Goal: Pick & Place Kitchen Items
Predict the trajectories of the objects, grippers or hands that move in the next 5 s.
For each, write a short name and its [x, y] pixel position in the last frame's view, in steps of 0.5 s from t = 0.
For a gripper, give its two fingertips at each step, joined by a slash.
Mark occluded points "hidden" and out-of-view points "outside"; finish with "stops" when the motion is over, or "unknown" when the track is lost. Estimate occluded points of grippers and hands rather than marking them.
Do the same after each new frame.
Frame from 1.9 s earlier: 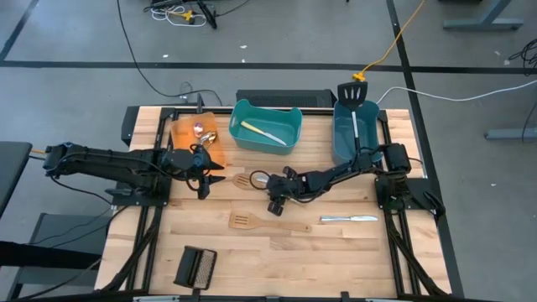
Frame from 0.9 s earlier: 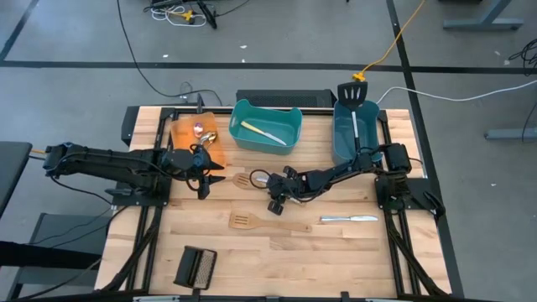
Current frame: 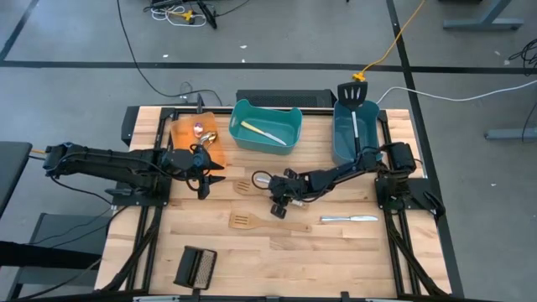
wooden slotted spoon: [269, 195] [268, 193] [268, 186] [276, 176] [286, 162] [300, 148] [317, 135] [331, 128] [342, 124] [351, 121] [357, 122]
robot's right gripper: [271, 197]/[272, 193] [269, 195]/[271, 191] [270, 191]/[272, 187] [275, 180]/[278, 176] [286, 165]/[289, 161] [298, 152]/[302, 149] [317, 138]/[322, 135] [331, 129]/[335, 127] [341, 122]/[346, 121] [348, 123]/[353, 122] [355, 124]/[360, 124]

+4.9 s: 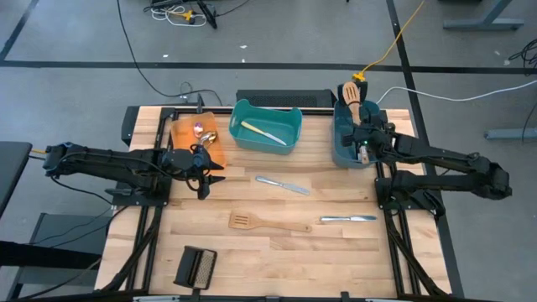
wooden slotted spoon: [357, 122] [356, 118] [354, 126] [353, 133] [352, 139] [352, 141] stops
robot's right gripper: [355, 124]/[360, 124] [354, 120]/[358, 119] [353, 125]/[358, 125] [352, 126]/[357, 126] [353, 123]/[358, 122] [345, 126]/[350, 125] [325, 138]/[328, 136] [315, 159]/[316, 155] [313, 183]/[313, 179] [316, 206]/[314, 202] [310, 228]/[307, 223]

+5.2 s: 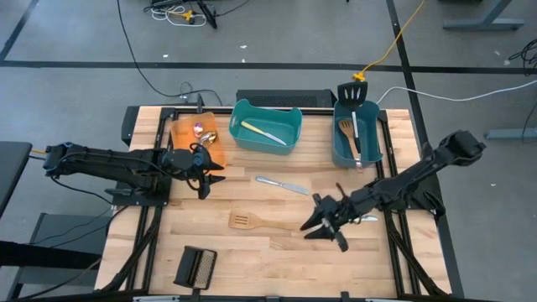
robot's right gripper: [304, 237]/[301, 230] [293, 247]/[291, 237] [293, 233]/[294, 223] [293, 230]/[295, 221] [291, 231]/[292, 222] [287, 229]/[289, 221] [284, 228]/[286, 219] [282, 230]/[283, 222] [285, 231]/[287, 223] stops

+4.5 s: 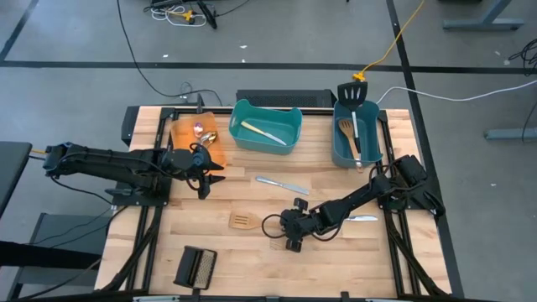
wooden slotted spatula: [269, 223] [269, 223] [269, 223] [269, 223] [269, 223] [270, 223] [271, 222] [274, 218] [277, 213] [280, 208] [290, 178]
robot's right gripper: [286, 232]/[288, 223] [287, 232]/[289, 224] [287, 233]/[289, 225] [289, 233]/[291, 225] [289, 233]/[291, 225] [289, 232]/[291, 225] [289, 230]/[291, 225] [291, 229]/[293, 224] [290, 228]/[291, 223] [294, 215]/[296, 210] [304, 189]/[307, 184]

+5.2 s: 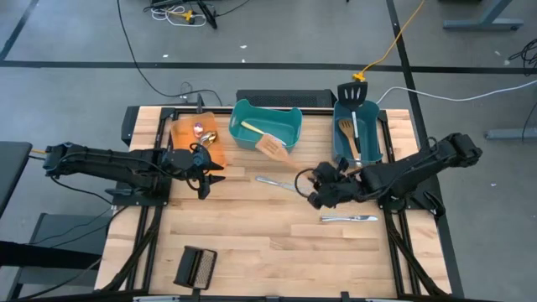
wooden slotted spatula: [294, 166] [309, 143] [325, 124] [341, 117] [352, 115] [356, 116] [354, 119] stops
robot's right gripper: [308, 178]/[312, 174] [320, 152]/[324, 149] [331, 140]/[336, 137] [345, 133]/[350, 131] [355, 129]/[360, 129] [355, 130]/[359, 129] [353, 132]/[357, 132] [354, 131]/[358, 131] stops

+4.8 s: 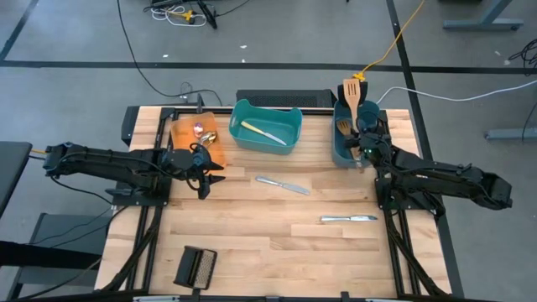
robot's left gripper: [224, 169]/[225, 178] [224, 169]/[225, 178] [224, 169]/[225, 178] [227, 167]/[229, 176] [239, 171]/[240, 180] [251, 177]/[251, 186] [261, 177]/[260, 186] [269, 177]/[268, 186] stops
robot's right gripper: [351, 129]/[361, 129] [349, 128]/[359, 129] [335, 128]/[343, 127] [336, 124]/[342, 123] [331, 126]/[336, 124] [327, 128]/[331, 125] [324, 132]/[326, 128] stops

